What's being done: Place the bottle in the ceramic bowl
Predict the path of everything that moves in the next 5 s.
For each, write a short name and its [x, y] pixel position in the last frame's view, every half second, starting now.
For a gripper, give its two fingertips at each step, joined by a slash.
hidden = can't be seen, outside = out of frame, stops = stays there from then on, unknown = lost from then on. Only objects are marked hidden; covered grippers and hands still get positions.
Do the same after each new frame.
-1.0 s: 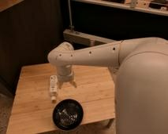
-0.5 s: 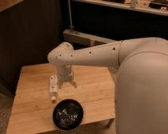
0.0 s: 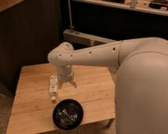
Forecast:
clear bottle with white cap: [54, 88] [54, 88] [54, 88] [54, 88] [54, 88] [54, 88] [52, 88] [54, 89] [61, 91] [71, 95] [69, 97]
black ceramic bowl: [68, 114] [68, 114] [68, 114] [68, 114] [68, 114] [68, 114] [68, 114] [69, 115] [71, 118] [74, 122] [75, 122]
robot's right gripper: [59, 87]/[75, 85] [59, 87]/[75, 85] [59, 85]/[76, 84] [61, 76]/[76, 76] [54, 76]/[68, 77] [46, 82]/[59, 83] [45, 85]/[57, 86] [50, 86]/[53, 87] [60, 89]/[61, 89] [72, 94]/[72, 94] [70, 95]/[71, 95]

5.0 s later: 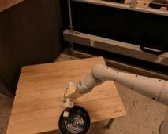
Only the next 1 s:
clear bottle with white cap: [69, 97] [72, 103] [75, 109]
robot's right gripper: [70, 95]/[71, 95] [68, 105]/[77, 102] [72, 110]/[82, 104]

